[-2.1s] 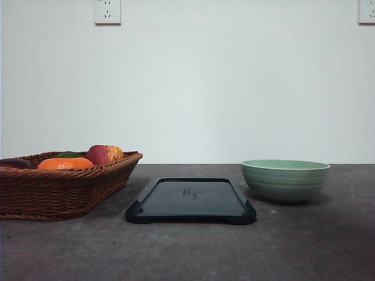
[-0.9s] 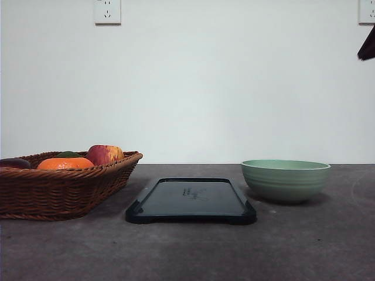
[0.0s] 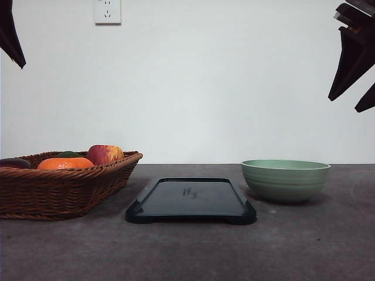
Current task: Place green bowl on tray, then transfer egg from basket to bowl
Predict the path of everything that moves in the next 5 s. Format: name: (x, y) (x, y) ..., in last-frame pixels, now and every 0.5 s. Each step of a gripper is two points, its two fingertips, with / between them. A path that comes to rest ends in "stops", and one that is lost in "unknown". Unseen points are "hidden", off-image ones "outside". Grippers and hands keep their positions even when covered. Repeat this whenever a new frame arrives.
green bowl: (285, 181) (285, 181) (285, 181) (285, 181) (285, 181) (291, 140) (241, 127) (202, 153) (194, 168) (192, 175) (191, 176)
robot's right gripper: (330, 101)/(350, 110) (341, 102)/(364, 109) (315, 129)/(336, 135) (310, 159)/(329, 164) (320, 180)/(321, 181) (323, 142)/(323, 142) (272, 124)/(272, 124) (227, 153)/(228, 153) (223, 170)/(223, 170) (215, 173)/(223, 175) (216, 110)/(224, 112)

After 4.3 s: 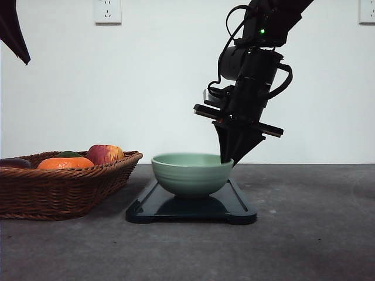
robot's left gripper: outside/(25, 65) outside/(25, 65) outside/(20, 69) outside/(18, 70) (3, 95)/(32, 84) (49, 126)/(74, 121) (64, 153)/(87, 150) (67, 171)/(90, 169) (66, 185)/(88, 184) (72, 185)/(80, 184) (66, 158)/(75, 157)
robot's right gripper: (220, 173)/(224, 174) (219, 150)/(227, 152) (225, 111)/(234, 114) (274, 111)/(283, 115) (296, 100)/(306, 103) (296, 100)/(306, 103) (296, 99)/(306, 103) (296, 99)/(306, 103) (298, 100)/(308, 103) stops

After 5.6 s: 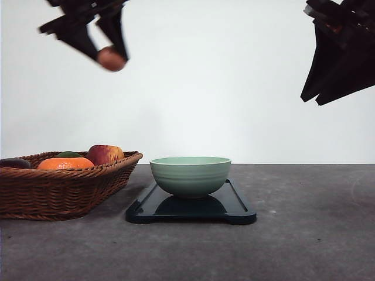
brown egg: (111, 59) (162, 63) (185, 106) (191, 143) (189, 161) (190, 170) hidden hidden hidden hidden hidden
robot's left gripper: (116, 66)/(124, 63) (172, 66)/(179, 63) (192, 115)/(199, 112) (200, 162)/(207, 160) (195, 174)/(202, 174) (195, 177)/(203, 177) (195, 185)/(202, 185) (190, 186)/(206, 186) (188, 183)/(204, 183) (183, 155)/(205, 153) (174, 80)/(195, 74)
robot's right gripper: (301, 100)/(311, 104) (301, 100)/(311, 104) (301, 101)/(311, 104) (301, 101)/(311, 104) (301, 102)/(311, 105) (301, 101)/(311, 105) (302, 102)/(312, 105) (302, 102)/(312, 105) (302, 102)/(312, 105) (306, 107)/(316, 110) (306, 107)/(316, 110)

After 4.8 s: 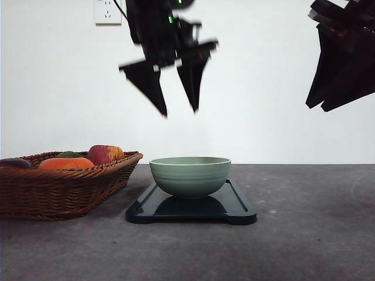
robot's left gripper: (175, 123)/(196, 120) (170, 36)/(191, 28) (123, 49)/(145, 40) (16, 87)/(44, 79) outside outside outside outside stops
robot's right gripper: (306, 107)/(316, 110) (306, 107)/(316, 110) (306, 107)/(316, 110) (306, 107)/(316, 110) (315, 113)/(315, 114) (306, 108)/(307, 109) (306, 108)/(307, 109) (306, 108)/(307, 108) (304, 106)/(305, 106) (307, 97)/(308, 97) outside

